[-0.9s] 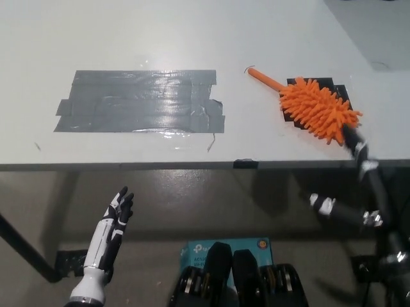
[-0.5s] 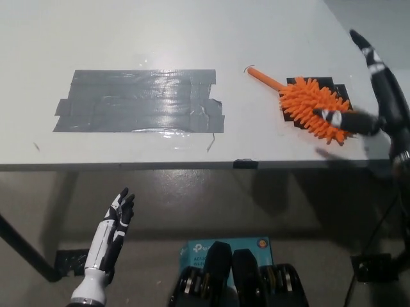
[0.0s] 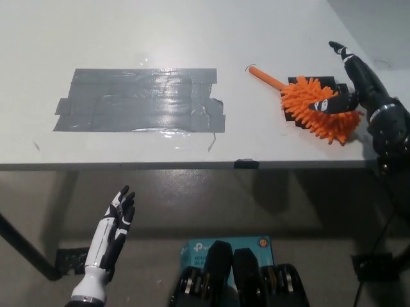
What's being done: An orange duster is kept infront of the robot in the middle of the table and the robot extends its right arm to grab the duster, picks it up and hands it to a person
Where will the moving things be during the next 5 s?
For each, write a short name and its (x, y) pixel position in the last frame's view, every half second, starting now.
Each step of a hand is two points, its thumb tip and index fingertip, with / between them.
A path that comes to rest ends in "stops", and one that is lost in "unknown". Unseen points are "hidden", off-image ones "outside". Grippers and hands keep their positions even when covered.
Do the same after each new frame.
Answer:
orange duster: (313, 106) (311, 105) (310, 102) (311, 95) (311, 90) (305, 94) (288, 76) (270, 59) (260, 74) (260, 78) hidden
left robot hand: (132, 207) (134, 204) (135, 203) (135, 201) (136, 197) (136, 196) (134, 196) (133, 195) (131, 193) (132, 191) (132, 189)
right robot hand: (309, 107)/(330, 42) (300, 128)/(315, 75) (306, 117)/(322, 75) (308, 105)/(324, 74) (307, 97)/(321, 71) (307, 93)/(320, 76) (298, 73)/(313, 70) (285, 58)/(295, 61) (275, 75)/(271, 71) (277, 80)/(268, 75) (281, 88)/(261, 67)
human hand: outside outside outside outside outside outside outside outside (245, 35)/(222, 45) (248, 37)/(232, 43) outside

